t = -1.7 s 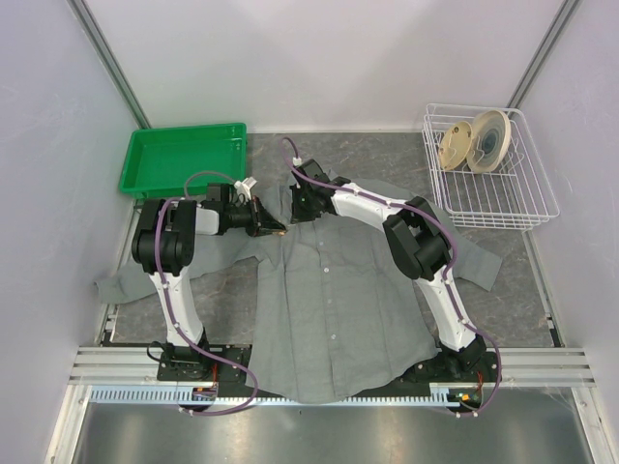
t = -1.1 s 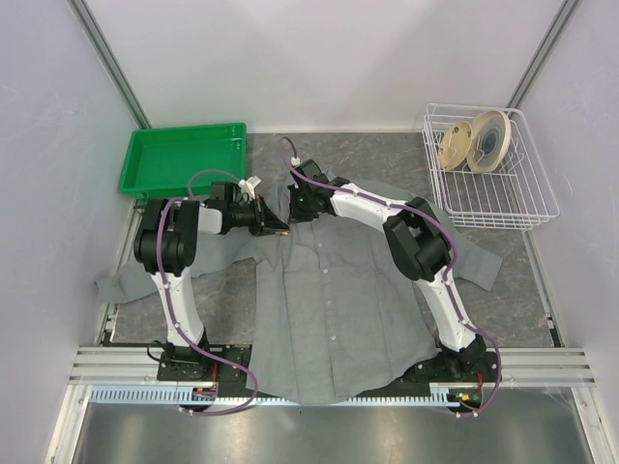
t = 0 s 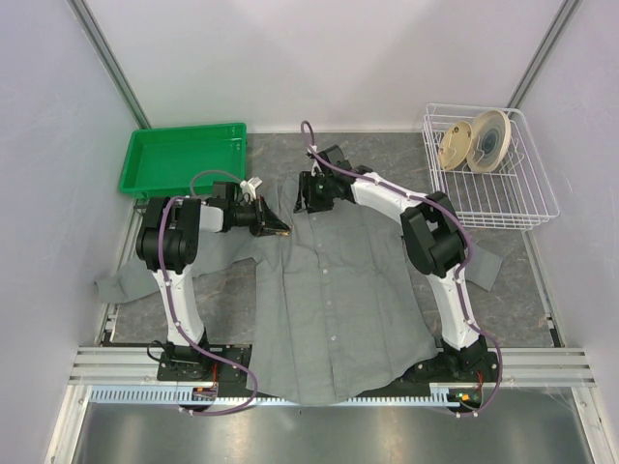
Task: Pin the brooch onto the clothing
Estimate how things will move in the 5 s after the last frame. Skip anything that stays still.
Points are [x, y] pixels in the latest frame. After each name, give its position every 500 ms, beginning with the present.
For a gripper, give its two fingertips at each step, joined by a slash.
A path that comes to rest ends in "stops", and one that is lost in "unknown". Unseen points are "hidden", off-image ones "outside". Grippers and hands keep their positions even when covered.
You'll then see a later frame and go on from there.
robot's right gripper: [296, 211]/[308, 211] [296, 220]/[303, 221] [295, 221]/[301, 222] [296, 225]/[299, 225] [297, 224]/[297, 224] [301, 223]/[301, 223] [302, 220]/[302, 220] [302, 223]/[302, 223] [300, 221]/[300, 221] [295, 221]/[295, 221] [285, 224]/[288, 223]

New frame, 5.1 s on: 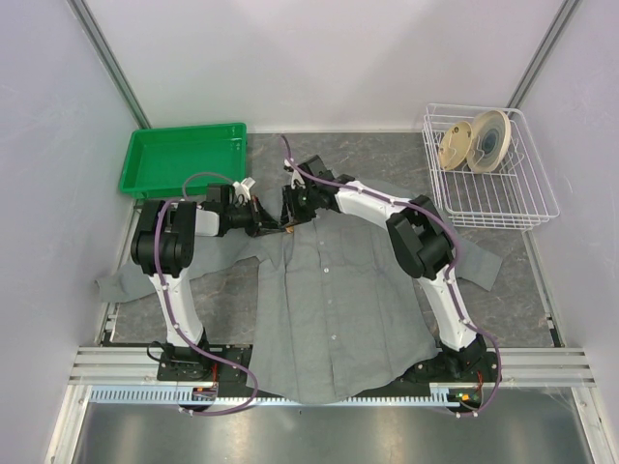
robot's right gripper: [281, 226]/[286, 225] [269, 229]/[283, 227] [296, 207]/[300, 206] [295, 225]/[297, 225] [292, 230]/[292, 230] [292, 230]/[294, 229] [303, 222]/[304, 219] [293, 224]/[293, 222] [292, 224]/[292, 224] stops

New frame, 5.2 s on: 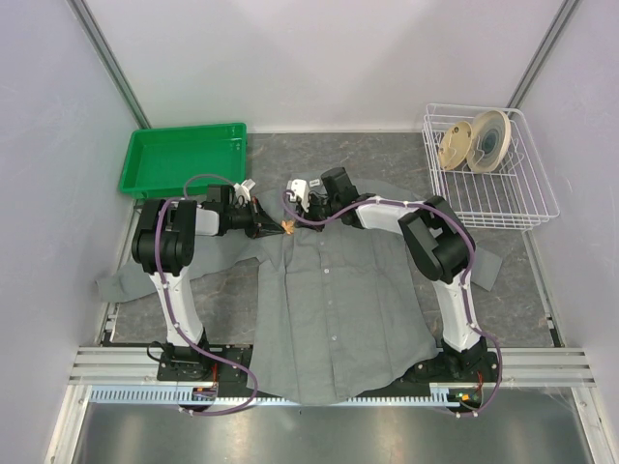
robot's right gripper: [295, 226]/[295, 226] [296, 223]/[296, 221] [293, 224]/[293, 222] [291, 224]/[291, 224] [287, 224]/[287, 224] [286, 227]/[286, 227] [288, 225]/[288, 225] [290, 224]/[290, 224] [290, 223]/[290, 223] [291, 222]/[291, 222] [296, 215]/[297, 212]

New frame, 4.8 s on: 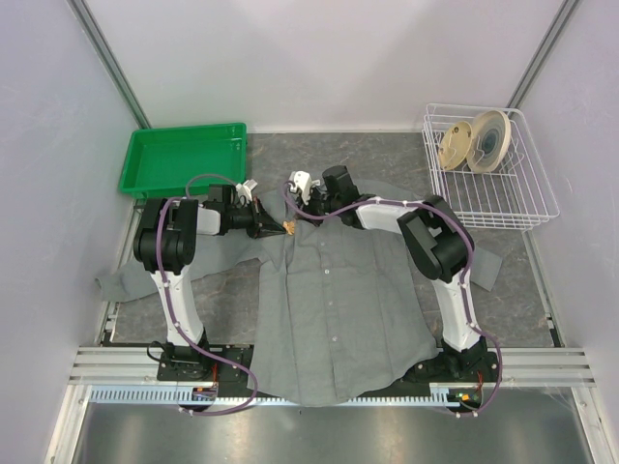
robot's left gripper: [286, 231]/[286, 231] [283, 228]/[283, 228] [277, 226]/[277, 226] [302, 219]/[306, 220] [270, 214]/[277, 215] [239, 233]/[245, 233] [228, 230]/[236, 230] [235, 211]/[248, 214] [242, 211]/[255, 214] stops
robot's right gripper: [295, 217]/[295, 217] [303, 216]/[308, 205] [336, 216]/[344, 209] [345, 216]/[354, 209] [349, 214]/[358, 208] [350, 214]/[360, 207] [349, 212]/[367, 197] [459, 255]/[482, 240] [478, 276]/[499, 263] [482, 267]/[482, 267] [496, 203]/[502, 198]

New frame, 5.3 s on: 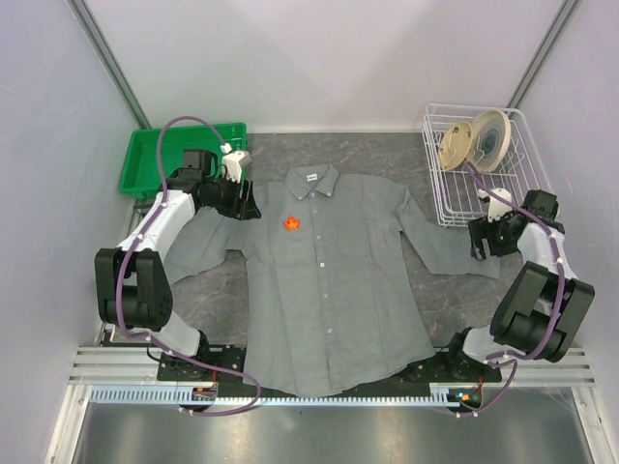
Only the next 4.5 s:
robot's left gripper: [248, 211]/[260, 215] [248, 211]/[260, 215] [248, 212]/[260, 216] [248, 212]/[261, 216] [249, 213]/[261, 217] [247, 213]/[260, 217] [248, 216]/[261, 219] [248, 215]/[261, 219] [241, 208]/[261, 213] [232, 196]/[256, 202]
robot's right gripper: [472, 253]/[497, 246] [479, 248]/[504, 247] [487, 249]/[488, 249] [478, 222]/[478, 222] [501, 165]/[501, 165] [539, 187]/[539, 187] [546, 218]/[546, 218] [534, 219]/[559, 223] [499, 179]/[534, 179] [433, 162]/[464, 153]

